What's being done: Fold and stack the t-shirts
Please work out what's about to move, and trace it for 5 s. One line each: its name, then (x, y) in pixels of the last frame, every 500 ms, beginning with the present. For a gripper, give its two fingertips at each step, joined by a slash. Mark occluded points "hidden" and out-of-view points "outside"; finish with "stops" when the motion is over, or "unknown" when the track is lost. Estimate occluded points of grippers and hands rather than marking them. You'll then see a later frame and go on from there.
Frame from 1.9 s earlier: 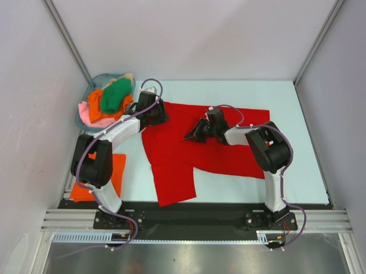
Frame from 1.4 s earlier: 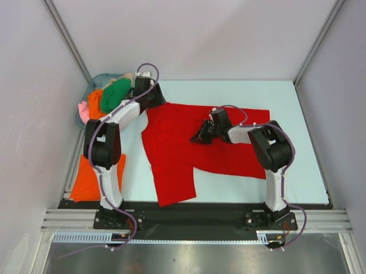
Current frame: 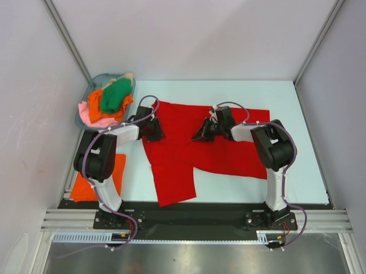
robot's left gripper: (160, 139)/(165, 137) (161, 138)/(161, 138) (163, 146)/(163, 146) (153, 146)/(165, 141) (152, 94)/(167, 91) (146, 106)/(159, 103) (149, 105)/(154, 101) (151, 102)/(151, 102) (149, 100)/(155, 96) (148, 107)/(158, 102) (155, 104)/(155, 104)
robot's right gripper: (192, 139)/(192, 139) (193, 139)/(193, 139) (195, 140)/(195, 140) (199, 139)/(203, 142) (251, 103)/(261, 109) (262, 109)/(272, 115) (260, 109)/(267, 114) (264, 112)/(264, 112) (265, 108)/(265, 108) stops

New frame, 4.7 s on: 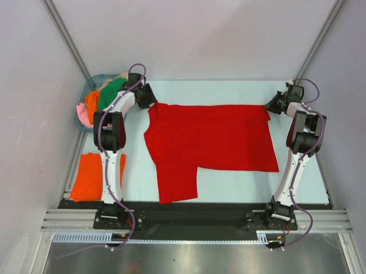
robot's left gripper: (150, 107)/(158, 103) (154, 105)/(156, 104) (150, 107)/(161, 102) (154, 106)/(161, 103) (156, 104)/(156, 104) (156, 101)/(156, 101) (149, 102)/(158, 98) (145, 119)/(158, 115) (150, 178)/(163, 175) (160, 177)/(165, 176) (165, 175)/(165, 175)
robot's right gripper: (265, 108)/(265, 108) (265, 108)/(265, 108) (265, 108)/(265, 108) (265, 108)/(265, 108) (265, 108)/(265, 108) (266, 108)/(266, 108) (266, 102)/(274, 108) (273, 113)/(287, 121) (243, 150)/(258, 156) (256, 156)/(270, 166) (272, 167)/(279, 176)

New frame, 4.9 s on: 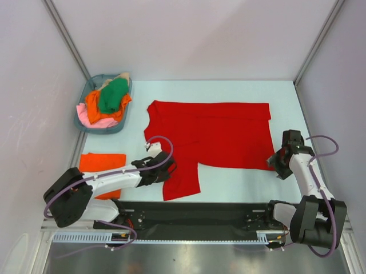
red t-shirt: (203, 140) (203, 140) (202, 139) (203, 137) (207, 129) (208, 123) stops
robot's left gripper: (166, 175)/(166, 175) (166, 170)/(166, 170) (165, 168)/(165, 168) (164, 166)/(164, 166) (164, 137)/(164, 137) (163, 116)/(163, 116) (165, 111)/(165, 111) (167, 111)/(167, 111) (167, 108)/(167, 108) (158, 109)/(166, 107) (167, 122)/(172, 121)
robot's right gripper: (270, 167)/(278, 175) (273, 165)/(278, 173) (275, 165)/(276, 165) (275, 168)/(275, 168) (274, 146)/(274, 146) (272, 127)/(272, 127) (271, 120)/(271, 120) (272, 120)/(272, 120) (272, 120)/(274, 121) (271, 124)/(282, 130) (261, 125)/(265, 127)

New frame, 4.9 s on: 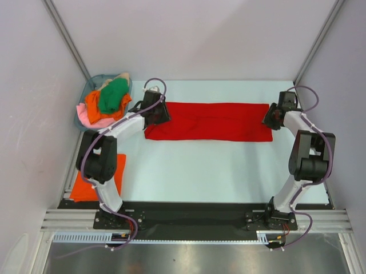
robot's left gripper: (165, 120)/(171, 118) (168, 126)/(173, 125) (165, 113)/(172, 112) (165, 117)/(172, 115) (159, 106)/(168, 104) (157, 113)/(167, 112) (156, 117)/(166, 116) (154, 116)/(163, 116) (156, 117)/(163, 116) (160, 117)/(164, 117) (164, 119)/(168, 118)
robot's right gripper: (263, 124)/(267, 126) (264, 129)/(267, 132) (261, 126)/(269, 129) (271, 137)/(271, 137) (221, 106)/(232, 110) (192, 122)/(197, 127) (189, 124)/(191, 127) (192, 124)/(192, 124) (193, 119)/(193, 119) (197, 119)/(201, 122) (189, 114)/(192, 116)

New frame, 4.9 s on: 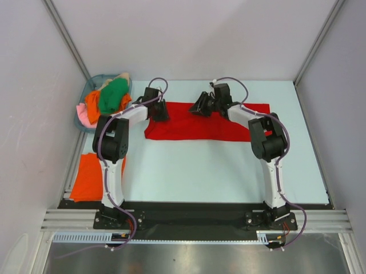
red t-shirt: (208, 121) (208, 121) (208, 121) (208, 121) (209, 123) (209, 126) (210, 129) (208, 137) (208, 145) stops
robot's left gripper: (165, 120)/(169, 119) (150, 114)/(160, 112) (148, 147)/(158, 140) (145, 143)/(152, 135) (148, 138)/(153, 132) (151, 130)/(151, 130) (154, 110)/(154, 110) (152, 102)/(156, 99) (144, 95)/(153, 91) (149, 116)/(156, 112) (149, 122)/(157, 116)
robot's right gripper: (189, 111)/(192, 113) (194, 115)/(201, 120) (247, 121)/(256, 131) (262, 138)/(267, 148) (263, 136)/(266, 142) (264, 143)/(264, 143) (243, 164)/(243, 164) (218, 193)/(220, 194) (206, 148)/(219, 151) (204, 100)/(214, 101) (199, 102)/(205, 103)

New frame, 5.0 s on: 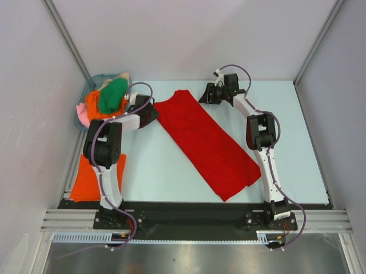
red t-shirt: (208, 145) (208, 145) (208, 144) (212, 141) (214, 140) (214, 140) (214, 140) (214, 140) (209, 142) (204, 143) (202, 143)
robot's left gripper: (149, 121)/(157, 115) (152, 112)/(156, 108) (161, 103)/(162, 102) (174, 93)/(176, 91) (179, 93)/(185, 87) (165, 117)/(175, 111) (188, 182)/(199, 179) (205, 189)/(210, 187) (193, 191)/(193, 191) (178, 191)/(179, 191) (175, 192)/(182, 189)
robot's right gripper: (199, 102)/(205, 103) (198, 105)/(199, 105) (202, 105)/(202, 105) (219, 104)/(219, 104) (223, 98)/(226, 100) (244, 120)/(252, 125) (239, 144)/(248, 148) (240, 145)/(250, 149) (229, 164)/(239, 166) (224, 184)/(234, 186) (222, 192)/(228, 195)

